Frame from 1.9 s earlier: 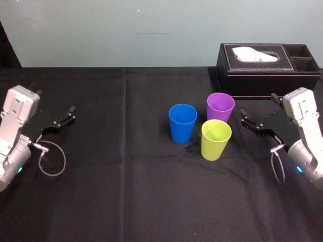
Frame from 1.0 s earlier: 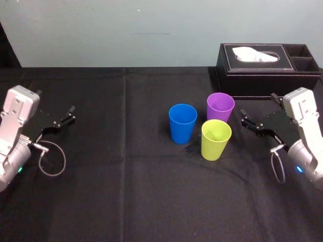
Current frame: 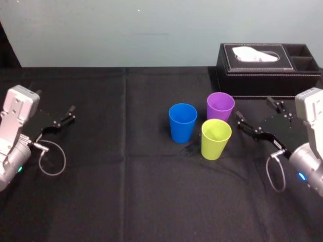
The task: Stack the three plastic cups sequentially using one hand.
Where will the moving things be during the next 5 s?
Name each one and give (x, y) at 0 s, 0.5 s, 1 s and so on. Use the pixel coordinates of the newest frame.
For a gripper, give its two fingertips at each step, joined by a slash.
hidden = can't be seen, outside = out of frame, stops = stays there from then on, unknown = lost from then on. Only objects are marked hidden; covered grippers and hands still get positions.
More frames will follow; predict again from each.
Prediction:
lime green plastic cup: (215, 139) (215, 139) (215, 139) (215, 139) (215, 139) (215, 139) (215, 139) (215, 134) (208, 119) (201, 105) (193, 95)
robot's right gripper: (238, 114)/(266, 101) (241, 148)/(270, 134) (221, 156)/(247, 141) (210, 149)/(236, 135) (202, 141)/(227, 127) (198, 141)/(223, 127) (200, 139)/(221, 128) (201, 134)/(220, 123) (200, 118)/(220, 106) (189, 102)/(209, 90) (179, 95)/(198, 83)

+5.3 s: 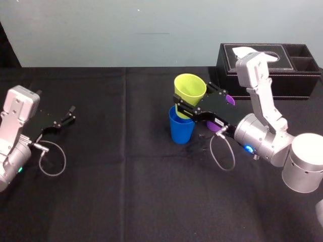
lime green plastic cup: (189, 95) (188, 98) (187, 101) (183, 117) (183, 119) stops
robot's right gripper: (175, 96)/(193, 84) (174, 101)/(192, 90) (172, 102)/(192, 90) (171, 104)/(195, 89) (190, 103)/(217, 88) (218, 124)/(246, 112) (220, 132)/(246, 122) (213, 127)/(239, 116) (209, 121)/(234, 111) (207, 115)/(233, 105) (207, 114)/(232, 104)

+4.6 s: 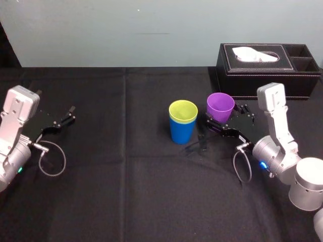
purple plastic cup: (220, 111) (220, 111) (220, 107) (218, 101) (210, 89) (202, 85) (193, 92) (187, 100) (185, 108) (183, 115) (183, 115)
robot's right gripper: (207, 114)/(232, 104) (207, 113)/(231, 104) (210, 112)/(228, 105) (208, 101)/(227, 93) (206, 84)/(225, 74) (185, 91)/(203, 80) (178, 99)/(195, 87) (177, 104)/(194, 93) (177, 107)/(194, 95) (175, 109)/(197, 93) (193, 95)/(218, 81)

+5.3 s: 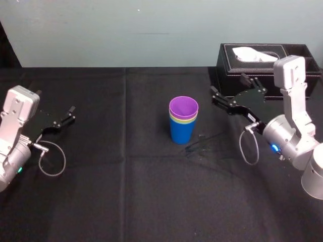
robot's right gripper: (212, 88)/(240, 77) (222, 104)/(250, 93) stops

